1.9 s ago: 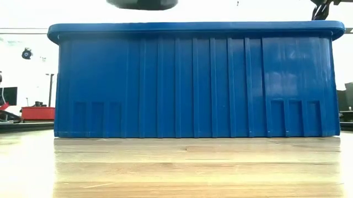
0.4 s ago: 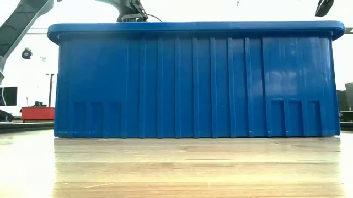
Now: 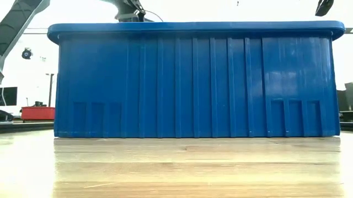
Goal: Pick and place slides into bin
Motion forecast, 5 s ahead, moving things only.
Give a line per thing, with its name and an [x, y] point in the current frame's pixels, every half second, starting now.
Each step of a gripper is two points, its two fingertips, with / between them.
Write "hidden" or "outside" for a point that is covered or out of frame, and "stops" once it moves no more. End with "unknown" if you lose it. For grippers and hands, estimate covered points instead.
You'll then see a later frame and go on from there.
robot's left gripper: [139, 58]/[139, 58] [144, 66]/[144, 66] [157, 73]/[157, 73] [155, 71]/[155, 71] [150, 81]/[150, 81] [158, 85]/[158, 85] [161, 88]/[161, 88] [164, 91]/[163, 89] [167, 82]/[165, 78] [164, 53]/[164, 49] outside

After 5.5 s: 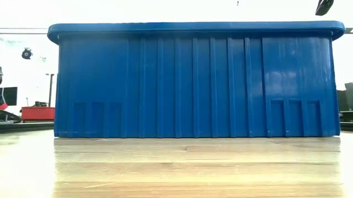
robot's left gripper: outside outside outside [84, 13]/[84, 13] [79, 11]/[79, 11] [85, 22]/[85, 22] stops
robot's right gripper: outside outside outside outside outside outside outside [274, 8]/[274, 8] [275, 8]/[275, 8] [276, 5]/[276, 5] [276, 4]/[276, 4]

